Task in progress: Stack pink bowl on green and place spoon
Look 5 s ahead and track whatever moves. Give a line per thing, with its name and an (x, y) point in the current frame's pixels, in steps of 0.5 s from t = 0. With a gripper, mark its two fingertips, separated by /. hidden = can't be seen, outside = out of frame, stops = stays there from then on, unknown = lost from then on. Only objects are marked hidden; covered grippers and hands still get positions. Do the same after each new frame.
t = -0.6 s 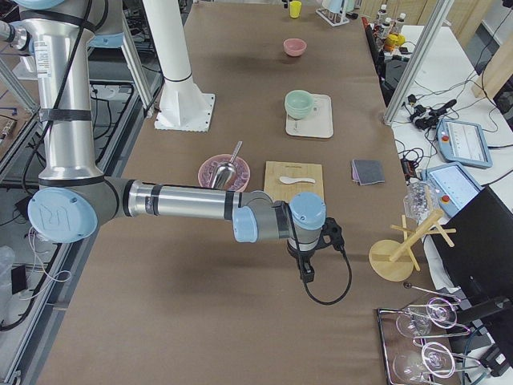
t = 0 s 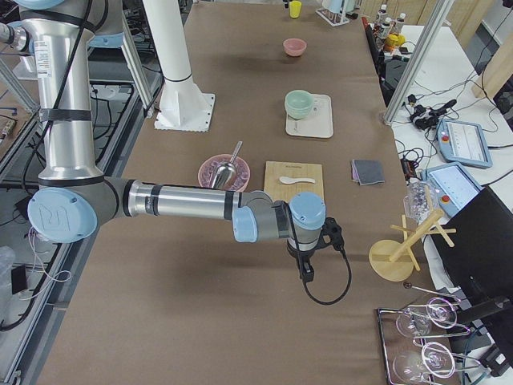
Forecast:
small pink bowl: (294, 47) (294, 47) (294, 47) (294, 47) (294, 47) (294, 48) (294, 51) (304, 62) (309, 73) (305, 83) (301, 93)
left gripper: (285, 8)/(285, 6) (288, 12)/(288, 10) (290, 16)/(290, 13) (291, 23)/(292, 20) (291, 34)/(291, 32) (291, 44)/(292, 41) (296, 46)/(296, 44) (305, 57)/(305, 55) (309, 67)/(309, 64) (304, 76)/(304, 74) (300, 85)/(300, 83)
right gripper: (308, 282)/(307, 278) (310, 278)/(310, 273) (313, 273)/(312, 268) (314, 263)/(313, 258) (313, 246)/(313, 241) (313, 231)/(313, 226) (312, 221)/(312, 216) (308, 208)/(308, 204) (304, 199)/(304, 194) (301, 194)/(302, 189) (299, 190)/(300, 185)

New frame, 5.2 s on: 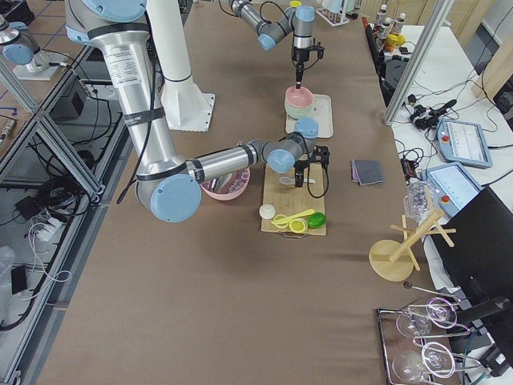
white spoon: (296, 180) (296, 180) (299, 157) (303, 129) (307, 102) (305, 99) hidden (307, 102) stops
left gripper: (298, 89)/(298, 87) (295, 83)/(295, 80) (293, 71)/(294, 68) (291, 58)/(292, 55) (290, 45)/(291, 43) (289, 42)/(289, 39) (288, 33)/(289, 31) (285, 22)/(286, 20) (289, 12)/(289, 10) (291, 6)/(291, 5) (290, 4)/(290, 3)
right gripper: (298, 188)/(299, 183) (299, 187)/(299, 183) (302, 162)/(302, 158) (305, 133)/(305, 129) (309, 104)/(309, 101) (306, 97)/(307, 94) (309, 125)/(310, 121) (320, 177)/(320, 172) (325, 226)/(325, 221) (328, 252)/(328, 247) (328, 258)/(328, 253)

